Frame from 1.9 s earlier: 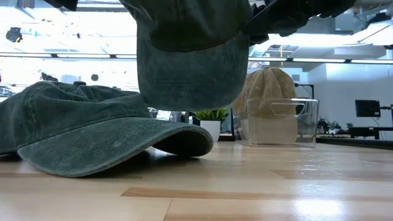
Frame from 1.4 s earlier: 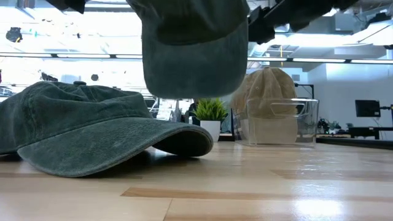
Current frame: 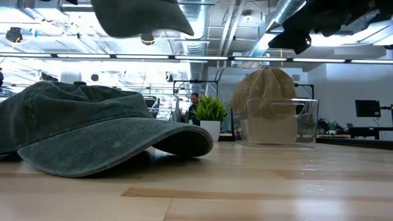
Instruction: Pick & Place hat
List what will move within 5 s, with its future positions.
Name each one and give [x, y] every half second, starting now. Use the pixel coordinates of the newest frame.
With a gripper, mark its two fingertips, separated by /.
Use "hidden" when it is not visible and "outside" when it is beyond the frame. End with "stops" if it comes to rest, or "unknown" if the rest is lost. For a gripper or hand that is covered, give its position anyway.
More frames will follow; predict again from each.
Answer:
dark green baseball cap: [140, 3] [135, 9] [139, 9] [142, 9] [140, 39] [146, 62] [151, 72] [156, 79] [154, 88] [153, 96] [153, 100]
robot's left gripper: outside outside outside outside [152, 2]/[152, 1] [156, 26]/[156, 25] [161, 39]/[160, 39] [164, 42]/[164, 42] [164, 43]/[164, 43] [160, 62]/[159, 62] [162, 60]/[162, 61]
robot's right gripper: [282, 29]/[269, 46] [281, 24]/[271, 43] [269, 41]/[263, 57] [253, 65]/[249, 78] [253, 66]/[250, 79] [254, 66]/[250, 79] [255, 67]/[250, 80] [255, 68]/[251, 81] [256, 69]/[251, 82] stops

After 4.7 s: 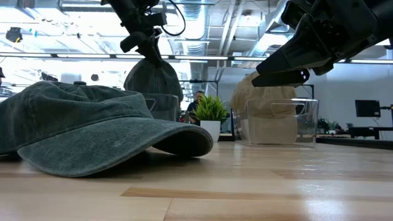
robot's left gripper: [160, 62]/[159, 62] [165, 58]/[164, 59] [160, 72]/[159, 73] [160, 74]/[159, 75] [160, 74]/[158, 76] [159, 69]/[154, 76] [160, 60]/[155, 69] [158, 28]/[158, 36] [142, 43]/[143, 43] [102, 75]/[102, 75] [110, 84]/[110, 85]

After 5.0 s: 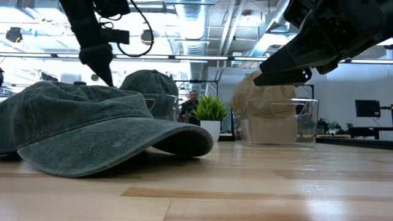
dark green baseball cap: [149, 104] [149, 104] [149, 104] [154, 104] stops
robot's left gripper: [110, 84]/[110, 85] [113, 94]/[113, 94] [119, 100]/[119, 100] [127, 93]/[127, 93] [133, 89]/[133, 89] [131, 86]/[131, 87] [121, 78]/[121, 78] [121, 45]/[121, 45] [101, 15]/[101, 14] [105, 29]/[105, 29] [118, 46]/[118, 46]
robot's right gripper: [260, 70]/[254, 83] [260, 70]/[254, 83] [260, 70]/[254, 83] [260, 70]/[254, 83] [260, 70]/[254, 83] [260, 70]/[254, 83] [260, 70]/[254, 83] [261, 72]/[253, 82] [245, 119]/[243, 120] [228, 137]/[218, 130] [234, 139]/[223, 133]

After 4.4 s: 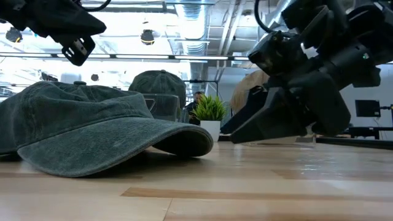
dark green baseball cap: [93, 128] [93, 128] [93, 128] [93, 128] [93, 128] [93, 118] [97, 96] [102, 82] [102, 80] [102, 79] [102, 76]
robot's left gripper: [103, 29]/[103, 29] [116, 39]/[116, 39] [121, 42]/[121, 41] [113, 23]/[113, 23] [119, 7]/[119, 7] [125, 12]/[125, 11] stops
robot's right gripper: [231, 137]/[222, 130] [231, 140]/[220, 132] [256, 135]/[240, 124] [234, 143]/[225, 130] [199, 154]/[203, 138] [195, 146]/[200, 135] [198, 143]/[198, 142] [199, 145]/[199, 144] stops

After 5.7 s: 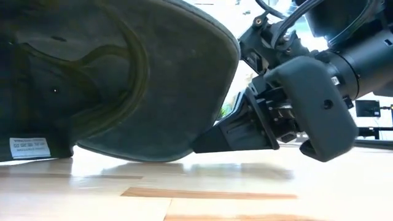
dark green baseball cap: [100, 71] [111, 78] [176, 35] [220, 9] [206, 19] [206, 21] [206, 23] [207, 25] [207, 26] [205, 23] [203, 20]
robot's left gripper: [124, 11]/[124, 11] [122, 2]/[122, 2] outside outside outside outside outside [216, 10]/[216, 8] [214, 27]/[217, 3] [211, 25]/[216, 5] [216, 2]/[216, 1]
robot's right gripper: [196, 145]/[196, 145] [208, 137]/[208, 137] [252, 81]/[252, 81] [276, 38]/[276, 38] [262, 45]/[262, 45] [261, 46]/[261, 46] [261, 46]/[261, 46] [261, 46]/[261, 46] [261, 46]/[261, 45] [261, 45]/[261, 45] [252, 50]/[254, 49]

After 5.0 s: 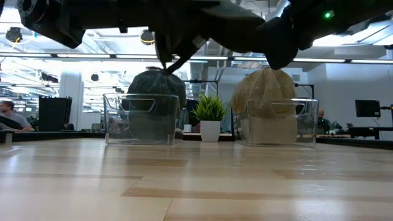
dark green baseball cap: [203, 20] [187, 2] [144, 5] [136, 15] [127, 26] [122, 32] [122, 30] [123, 29] [126, 24] [129, 21] [131, 20]
robot's left gripper: [216, 2]/[216, 1] outside outside [80, 52]/[77, 50] [84, 38]/[82, 37] [85, 33]/[83, 32] [82, 31]/[79, 29] [82, 31]/[78, 28] [79, 33]/[77, 31] [82, 24]/[80, 23] [84, 22]/[81, 20]
robot's right gripper: [252, 50]/[254, 49] [252, 51]/[257, 46] [260, 41]/[267, 35] outside outside outside outside outside/[145, 1] outside outside outside

